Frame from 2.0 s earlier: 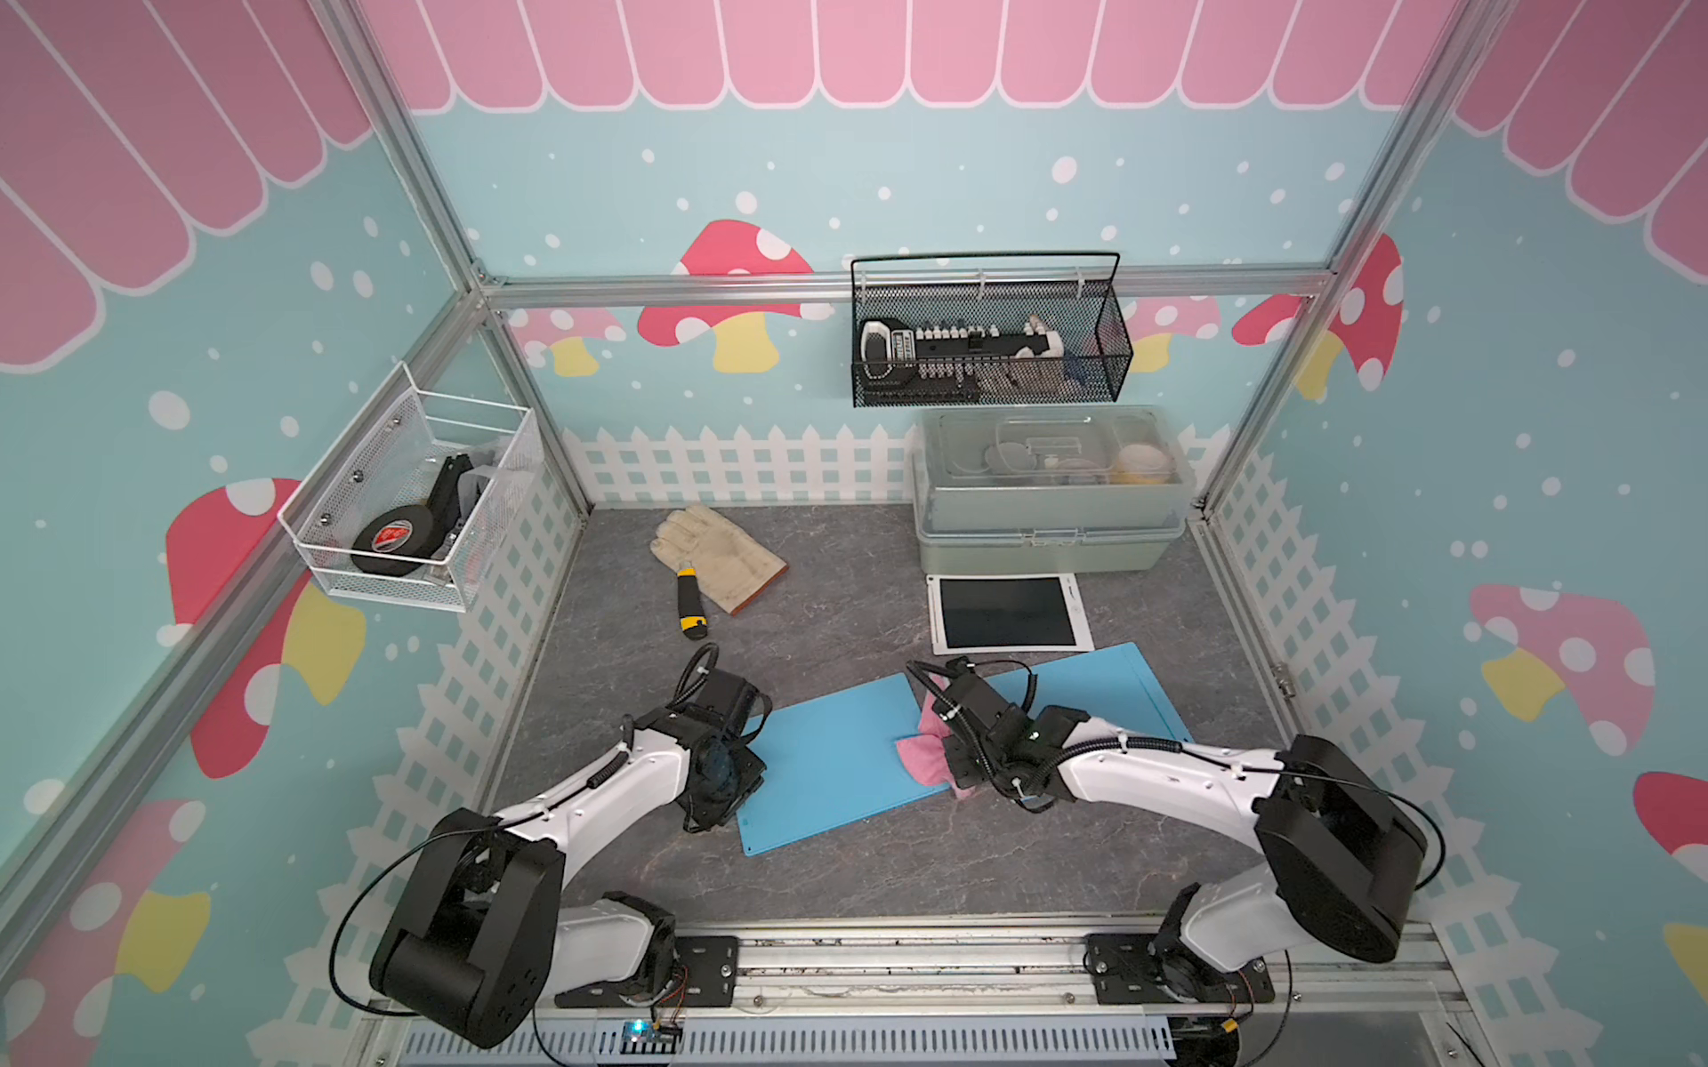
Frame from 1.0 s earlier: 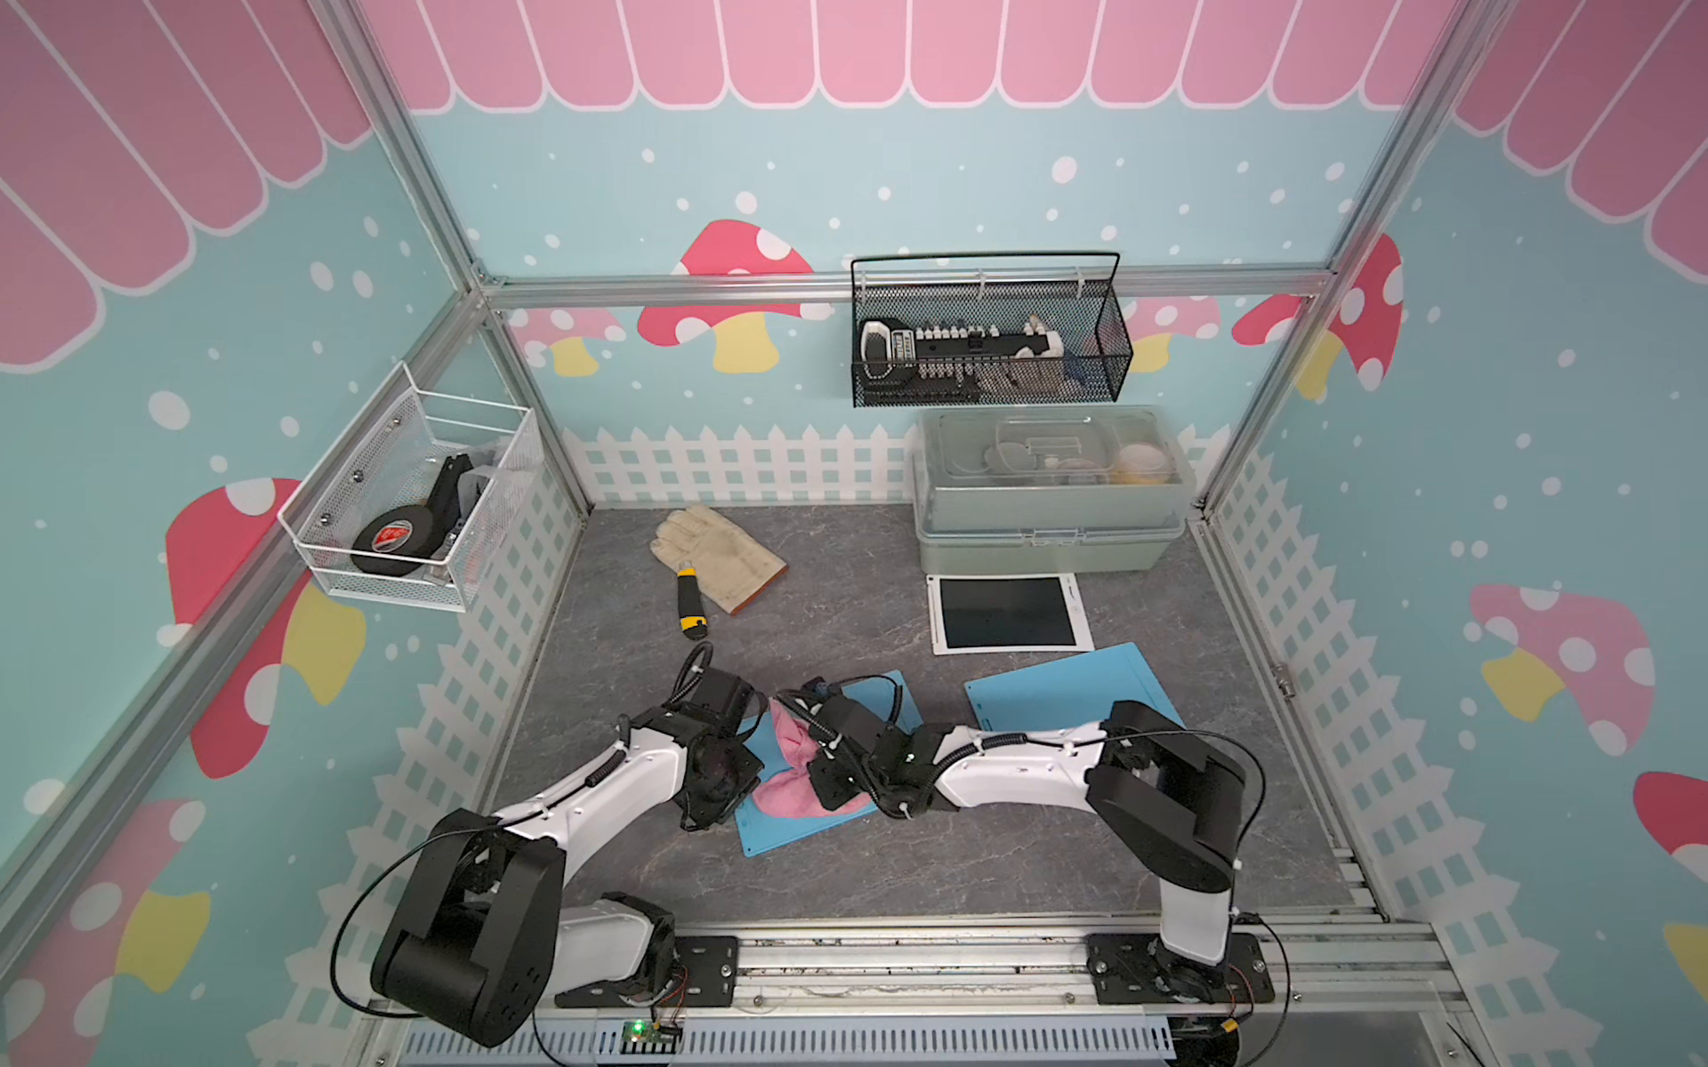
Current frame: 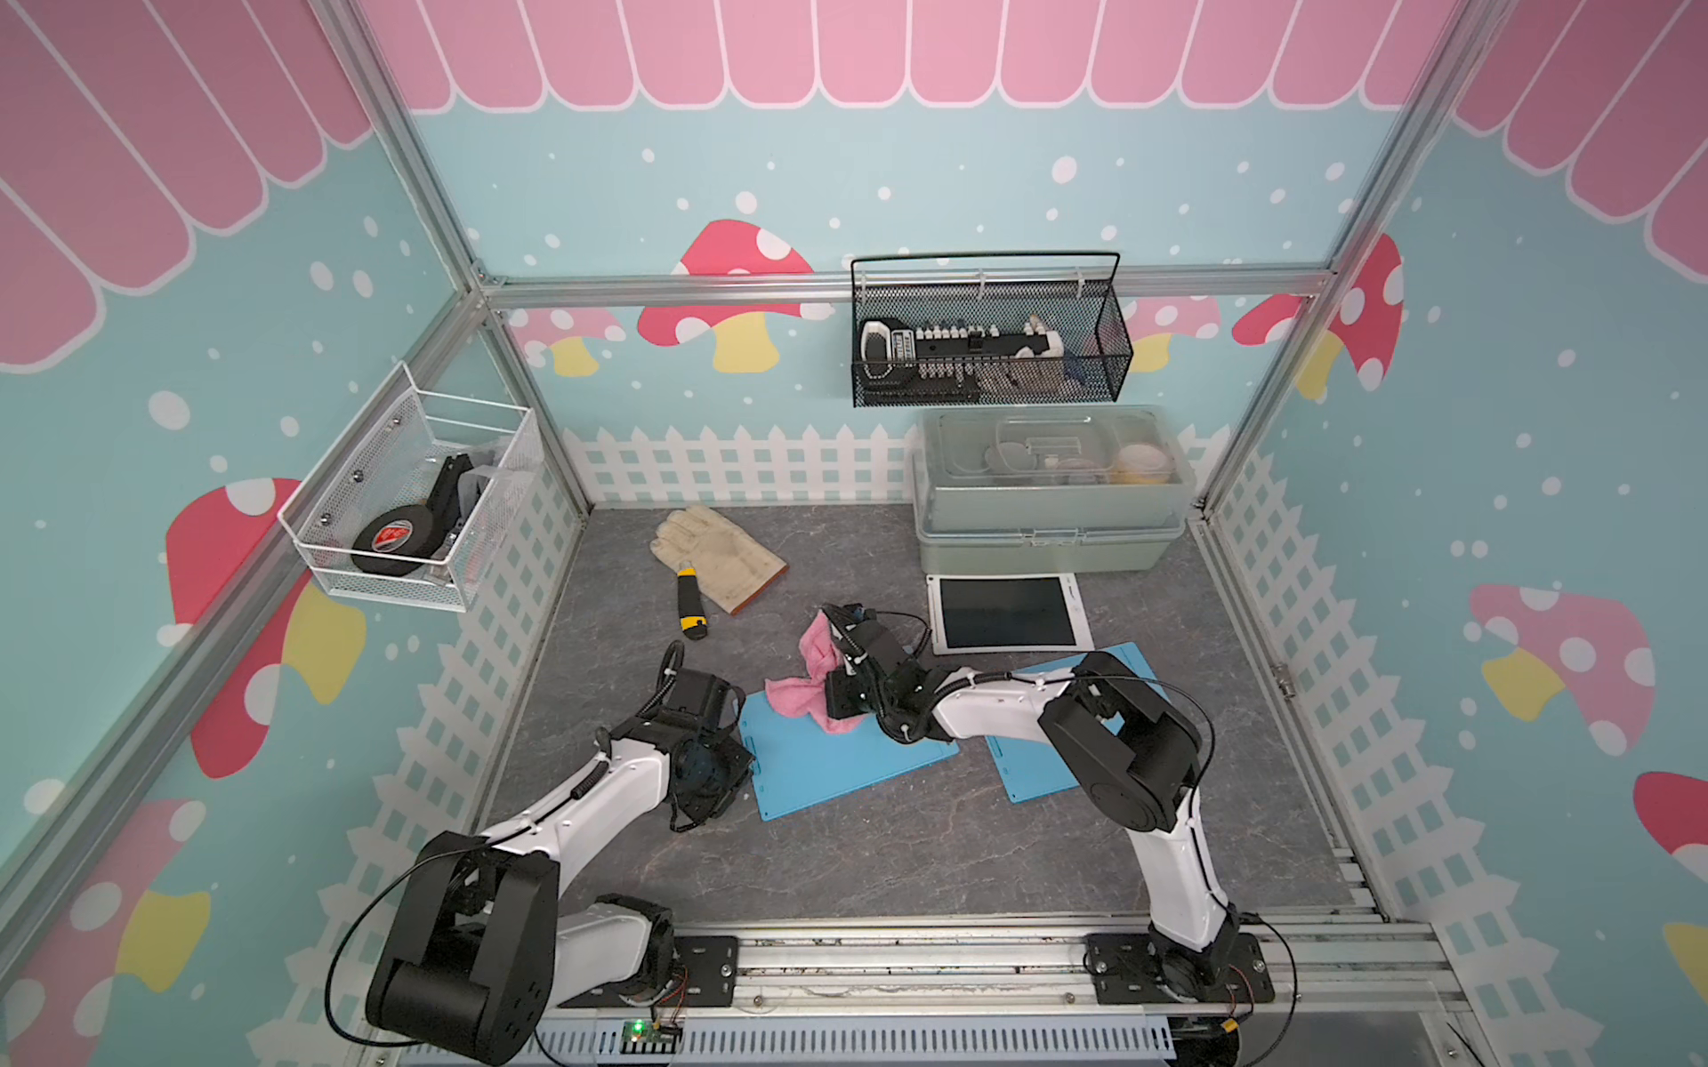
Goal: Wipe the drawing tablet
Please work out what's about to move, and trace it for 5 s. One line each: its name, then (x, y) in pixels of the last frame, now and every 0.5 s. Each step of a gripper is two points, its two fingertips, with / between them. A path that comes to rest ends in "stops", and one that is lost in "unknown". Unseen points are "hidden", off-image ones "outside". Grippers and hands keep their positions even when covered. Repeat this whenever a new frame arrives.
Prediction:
pink cloth: (814, 678) (785, 702) (839, 664) (840, 695) (782, 750) (750, 766) (816, 720) (897, 690) (1052, 721) (1161, 818) (1161, 811)
blue drawing tablet: (841, 731) (851, 723) (861, 720) (865, 722) (870, 726) (878, 723) (873, 718) (866, 717) (838, 715) stops
robot's left gripper: (734, 794)/(744, 781) (723, 793)/(735, 777) (747, 706)/(768, 684) (757, 715)/(773, 701) (757, 715)/(770, 705) (757, 715)/(768, 707) (758, 714)/(768, 706) (757, 714)/(766, 707) (711, 708)/(729, 696) (873, 703)/(898, 689) (964, 692)/(982, 680)
robot's right gripper: (826, 684)/(828, 684) (799, 703)/(800, 702) (869, 669)/(871, 669) (853, 704)/(855, 703) (800, 761)/(802, 761) (764, 777)/(766, 776) (782, 735)/(783, 735) (884, 689)/(886, 689) (1081, 687)/(1083, 687) (1165, 781)/(1168, 782) (1160, 773)/(1161, 774)

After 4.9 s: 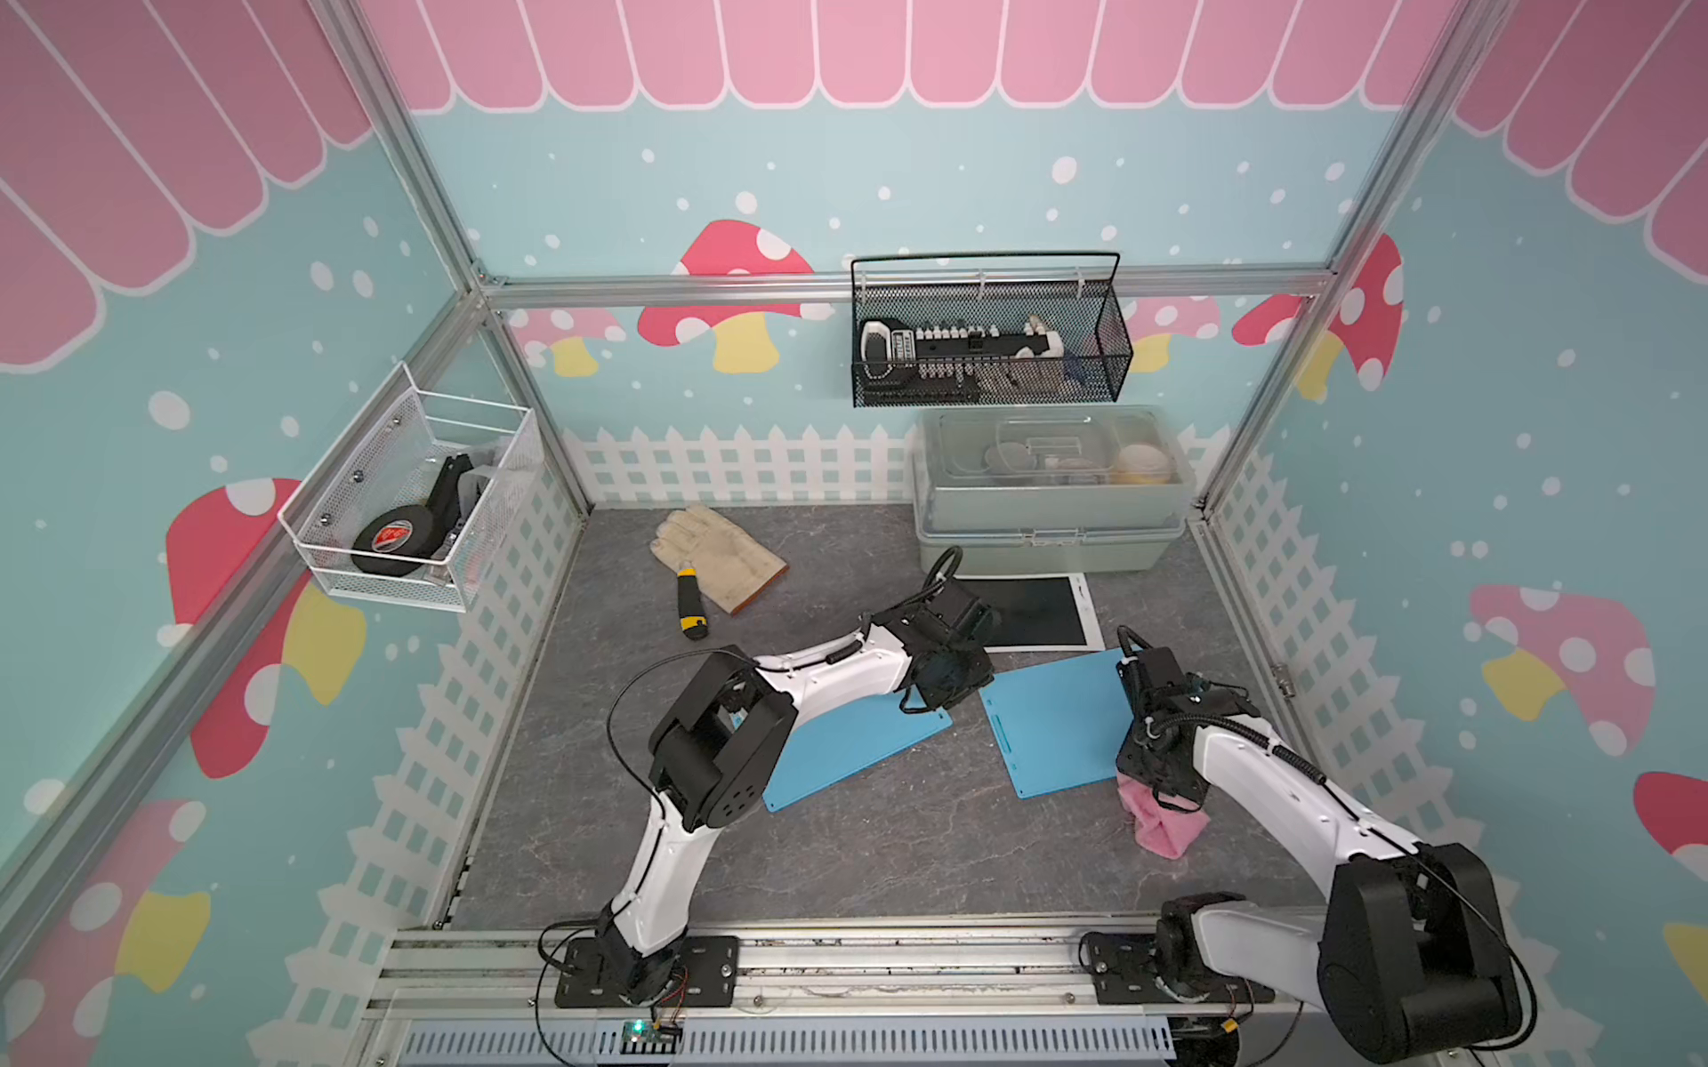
pink cloth: (1161, 814) (1163, 800) (1164, 789) (1159, 763) stops
blue drawing tablet: (838, 715) (800, 728) (739, 731) (726, 731) (722, 735) (716, 719) (707, 696) stops
white tablet with black screen: (1017, 611) (1017, 611) (1017, 611) (1017, 611) (1017, 611) (1017, 611) (1017, 611) (1017, 611) (1013, 611) (979, 624) (925, 658)
robot's left gripper: (968, 689)/(987, 676) (918, 704)/(934, 691) (835, 709)/(851, 695) (856, 659)/(878, 642) (839, 748)/(868, 730) (753, 786)/(789, 765) (750, 710)/(784, 690) (899, 642)/(926, 622) (937, 632)/(961, 612) (911, 645)/(934, 625) (850, 694)/(874, 674)
robot's right gripper: (1160, 774)/(1162, 775) (1159, 759)/(1164, 761) (1159, 746)/(1173, 752) (1157, 660)/(1217, 682) (1084, 627)/(1144, 639) (1072, 620)/(1127, 635) (1067, 608)/(1115, 626) (1068, 605)/(1110, 626) (1058, 602)/(1095, 623) (1023, 606)/(1060, 622) (961, 639)/(999, 650)

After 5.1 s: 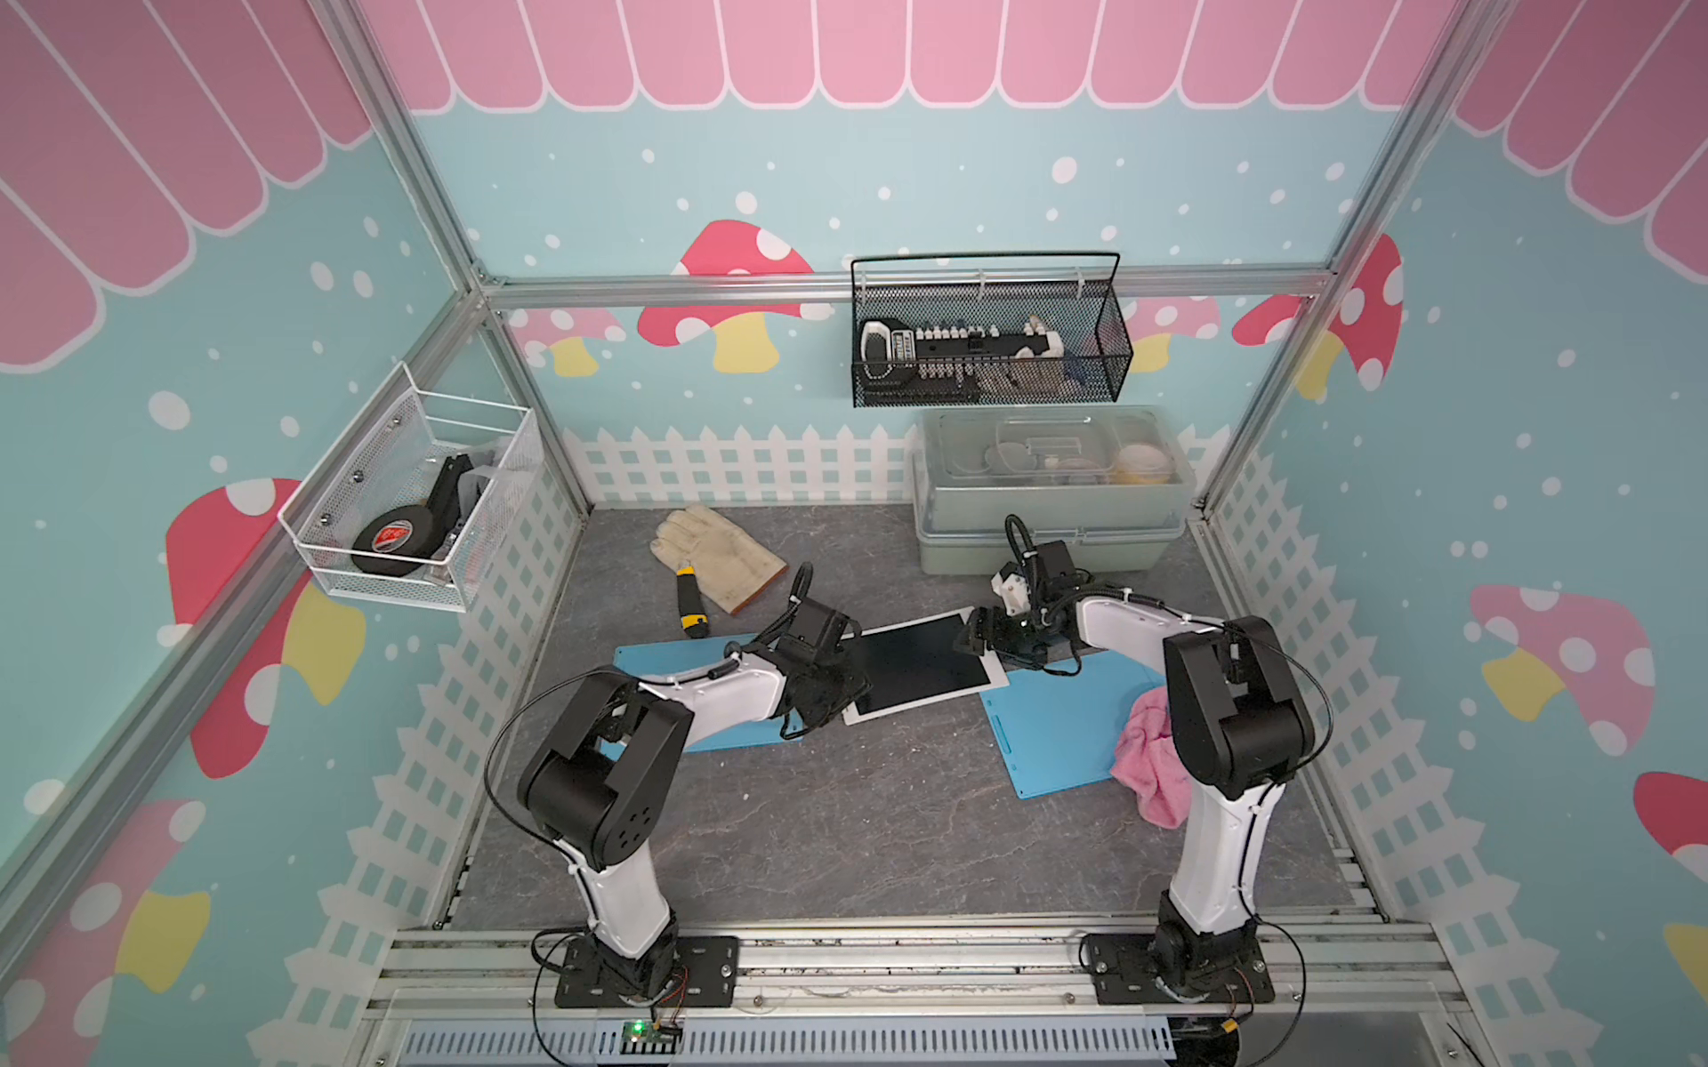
pink cloth: (1158, 758) (1158, 758) (1158, 758) (1158, 762) (1160, 771) (1118, 753) (1005, 696) (960, 674) (899, 688) (887, 707) (899, 724)
white tablet with black screen: (918, 664) (904, 703) (899, 757) (894, 771) stops
robot's left gripper: (844, 701)/(869, 681) (822, 735)/(848, 714) (808, 805)/(836, 783) (792, 796)/(823, 772) (786, 754)/(819, 729) (837, 707)/(867, 688) (798, 737)/(822, 725) (787, 781)/(809, 773) stops
robot's right gripper: (956, 645)/(994, 656) (942, 678)/(983, 687) (944, 766)/(987, 774) (1018, 720)/(1073, 729) (1140, 752)/(1173, 769) (1158, 725)/(1160, 727) (1014, 707)/(1016, 706) (966, 701)/(968, 701) (925, 722)/(928, 722) (923, 715)/(925, 715) (908, 732)/(910, 732)

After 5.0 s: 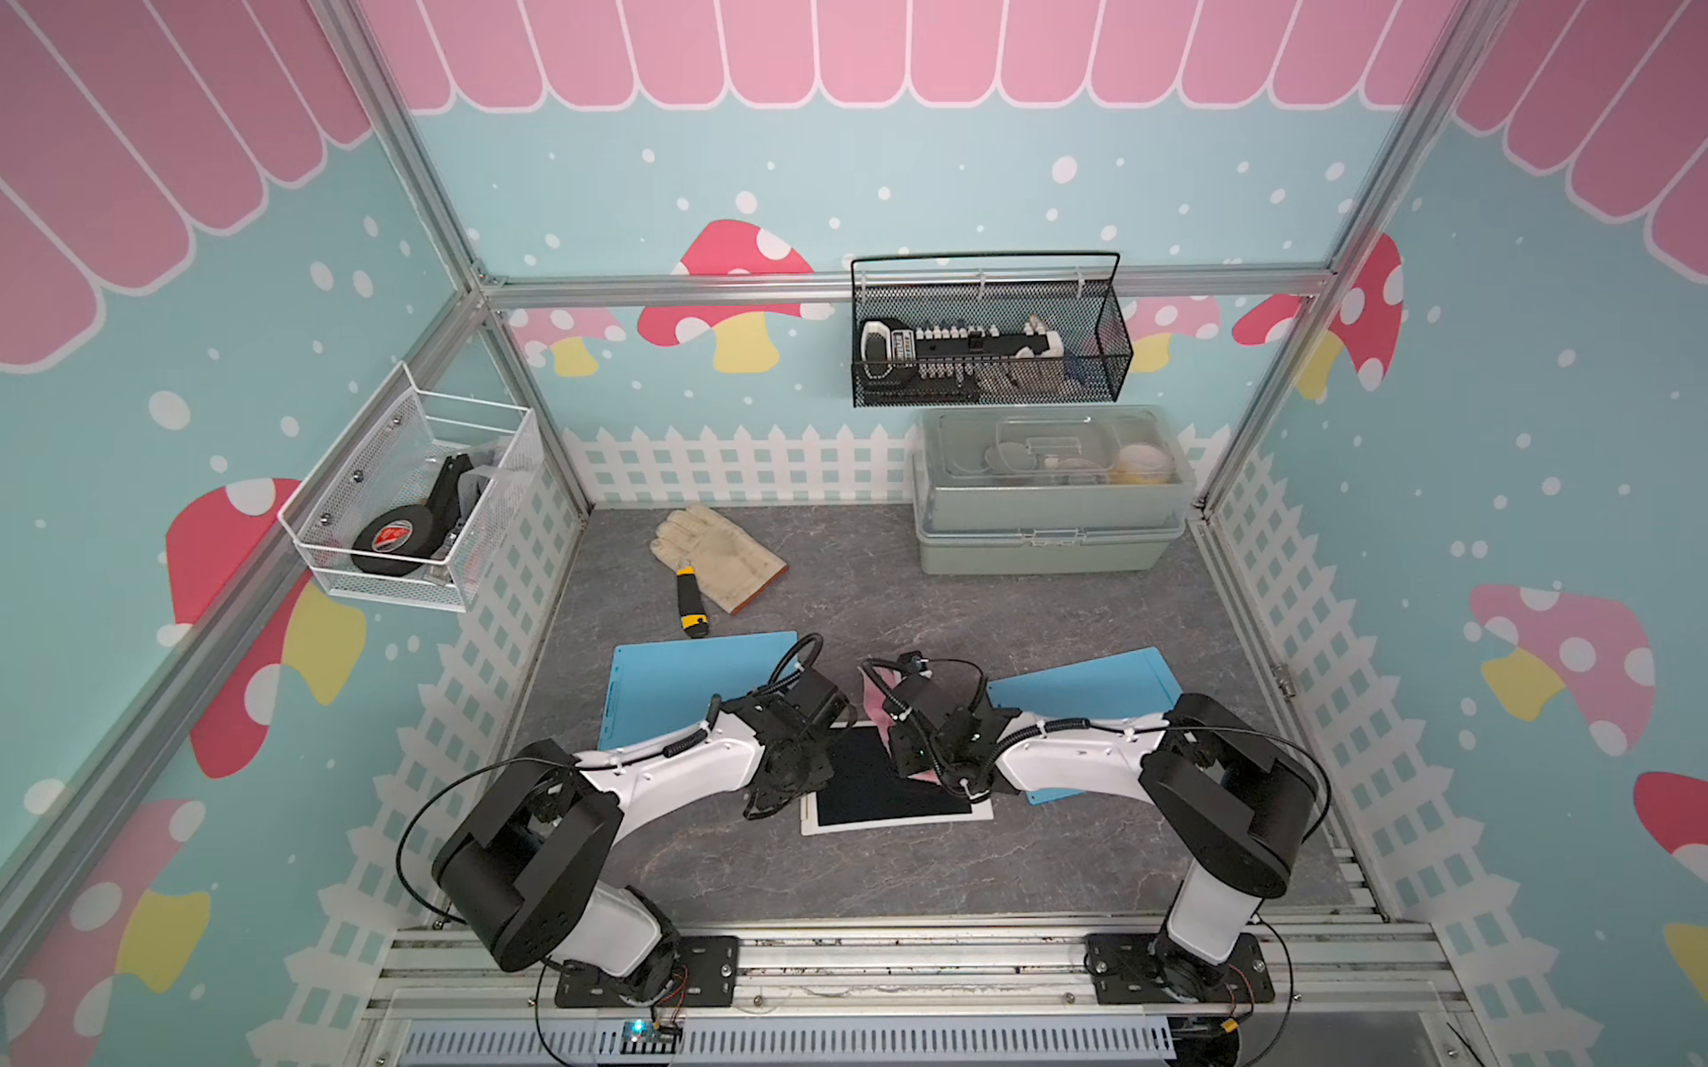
pink cloth: (899, 726) (932, 716) (912, 731) (918, 746) (940, 758) (922, 775) (946, 769) (955, 747) (942, 742) (929, 736) (904, 741)
robot's right gripper: (907, 732)/(910, 732) (919, 735)/(921, 734) (938, 735)/(940, 735) (953, 744)/(955, 744) (964, 752)/(966, 752) (967, 770)/(969, 770) (972, 757)/(974, 757) (959, 750)/(961, 750) (938, 746)/(940, 746) (926, 741)/(928, 741) (890, 735)/(892, 735)

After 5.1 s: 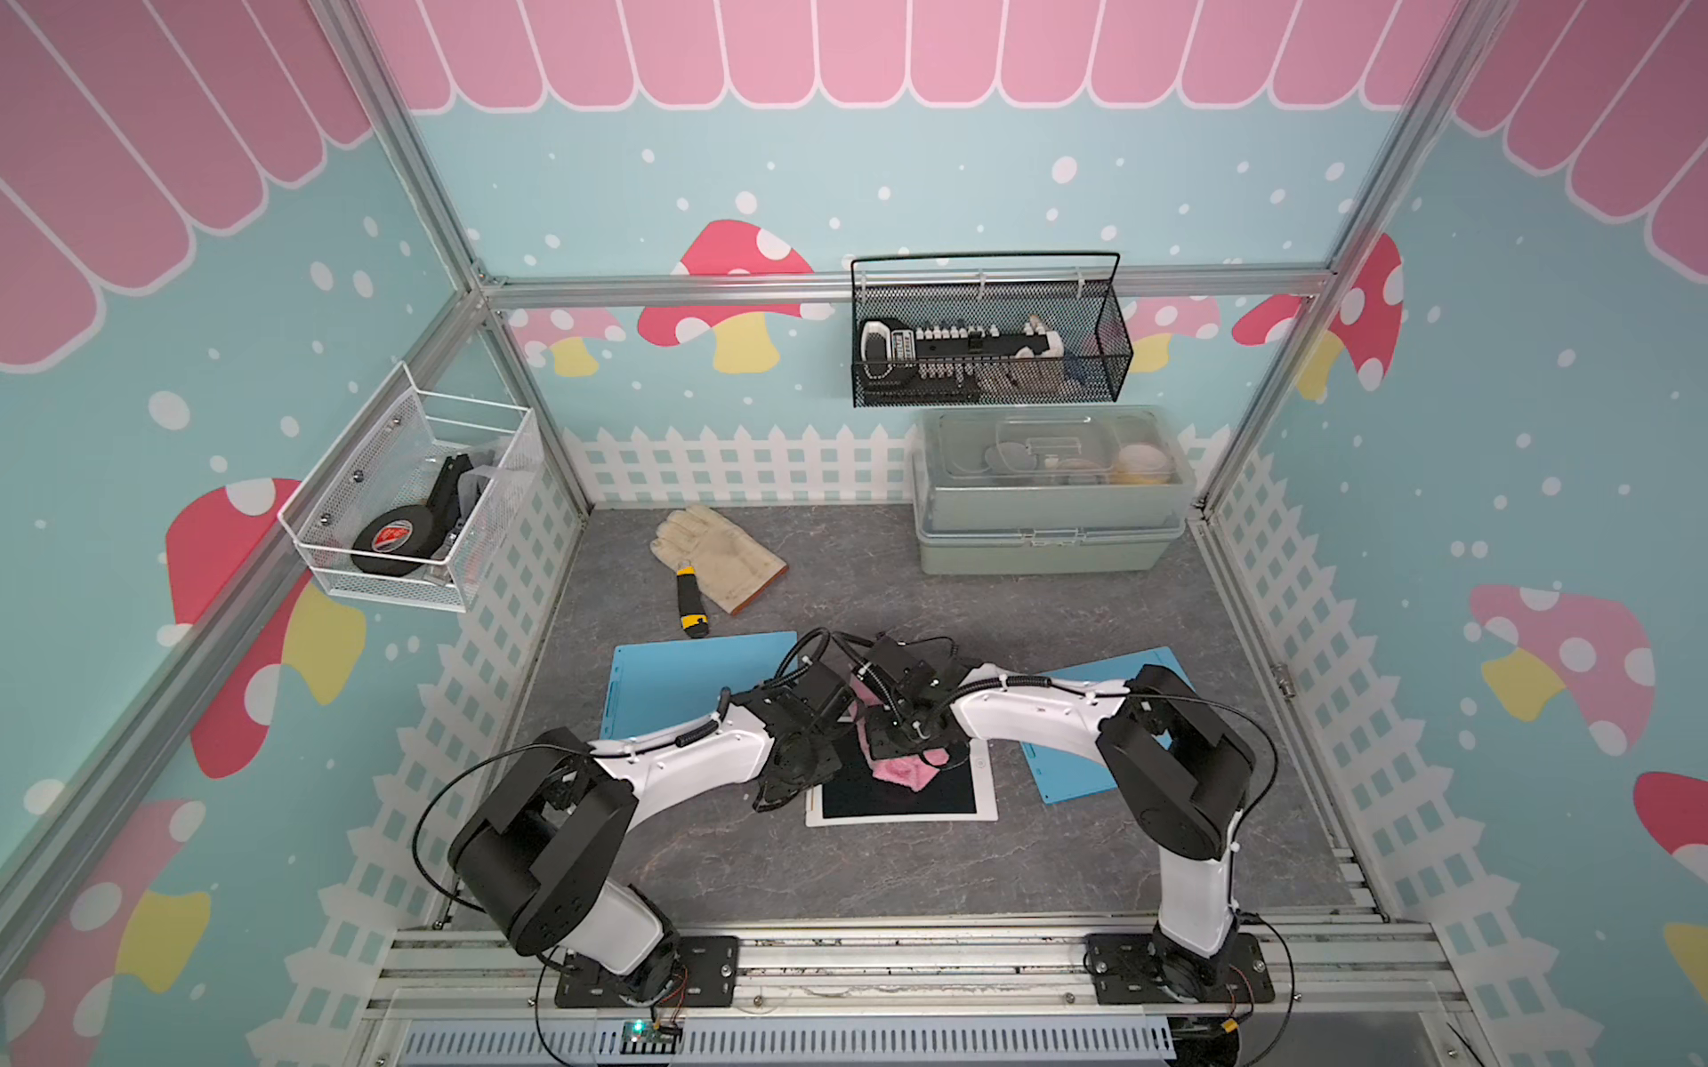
pink cloth: (899, 742) (977, 744) (972, 757) (919, 782) (947, 778) (926, 793) (954, 769) (924, 735) (876, 724) (851, 732) (867, 749)
robot's right gripper: (889, 740)/(891, 740) (917, 762)/(919, 762) (945, 757)/(947, 757) (963, 763)/(965, 763) (972, 787)/(974, 787) (943, 799)/(945, 799) (870, 785)/(872, 785) (874, 747)/(876, 747) (869, 725)/(871, 725) (869, 722)/(871, 722) (879, 741)/(881, 741)

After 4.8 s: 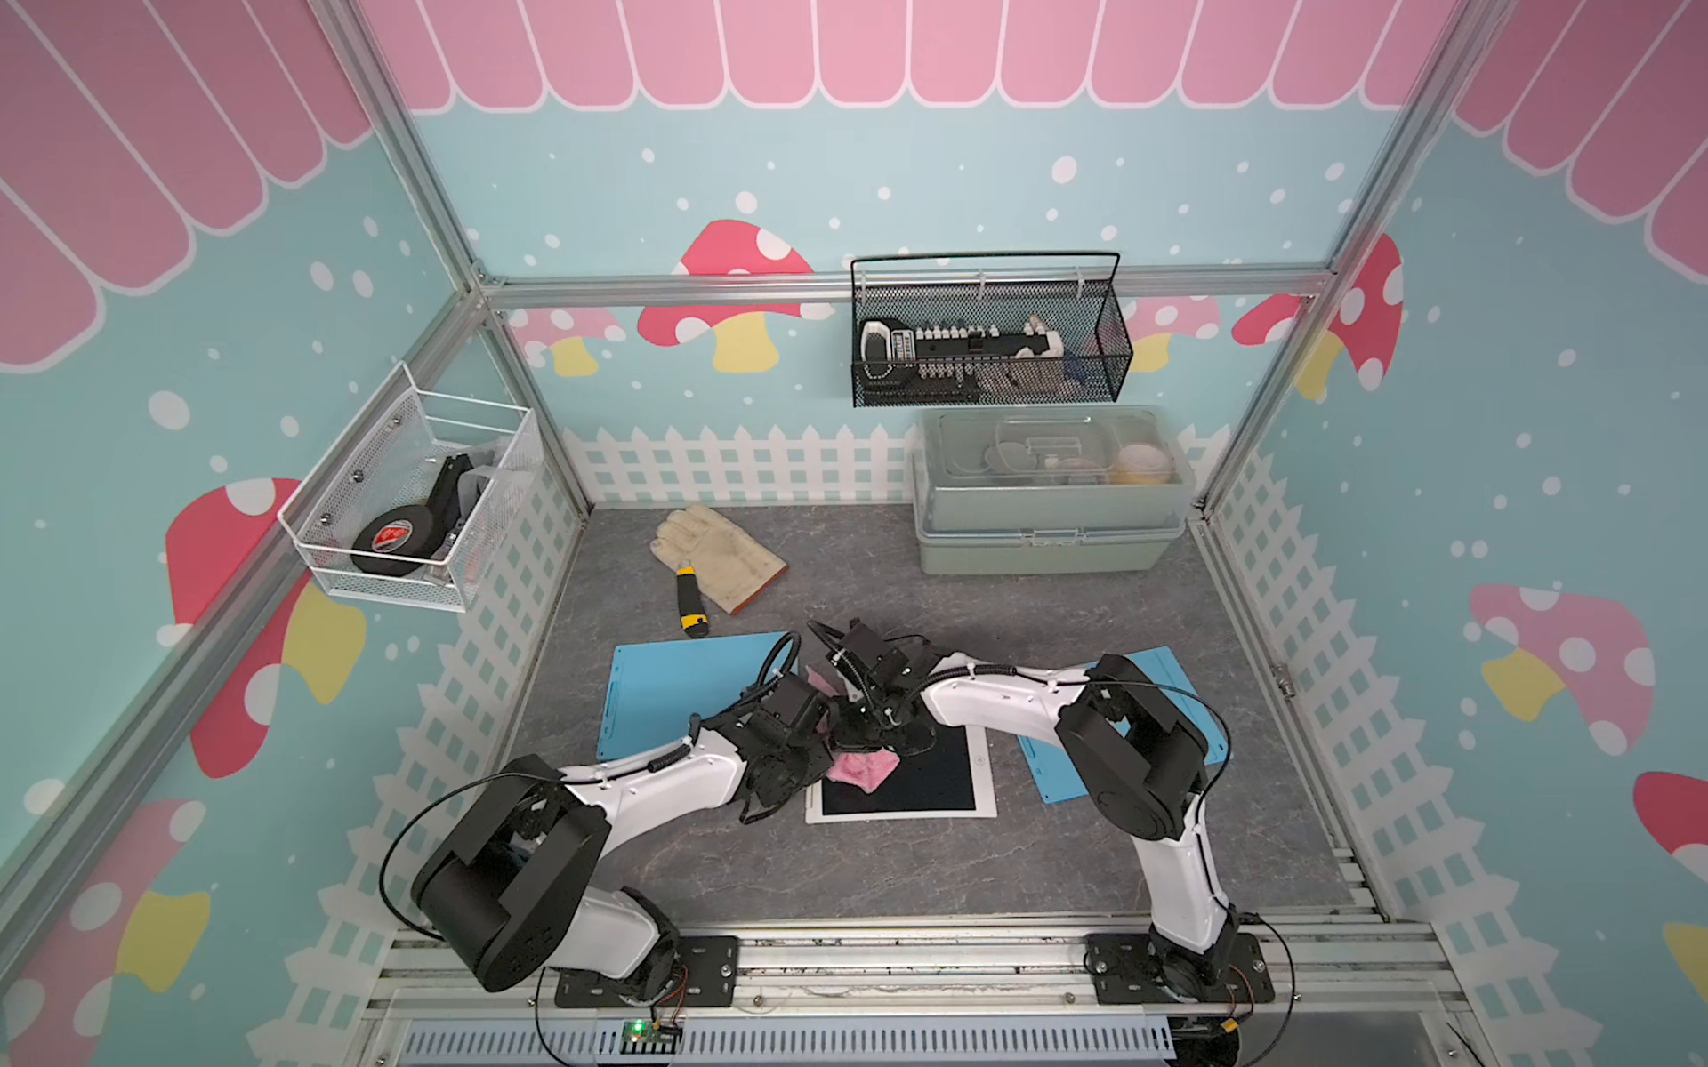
pink cloth: (854, 747) (886, 752) (891, 750) (873, 766) (889, 784) (870, 795) (877, 804) (857, 818) (996, 805) (1070, 819) (1100, 823)
robot's left gripper: (806, 776)/(814, 771) (773, 790)/(792, 777) (799, 773)/(819, 761) (809, 774)/(822, 766) (811, 773)/(822, 767) (812, 773)/(822, 767) (812, 773)/(822, 766) (814, 771)/(824, 765) (800, 776)/(811, 769) (790, 792)/(817, 772) (806, 792)/(831, 769)
robot's right gripper: (840, 743)/(842, 743) (878, 761)/(880, 761) (884, 757)/(885, 756) (867, 779)/(869, 779) (884, 788)/(886, 787) (870, 804)/(872, 804) (846, 823)/(848, 823) (825, 829)/(827, 828) (1055, 777)/(1057, 778) (1082, 771)/(1125, 782) (977, 743)/(1021, 744)

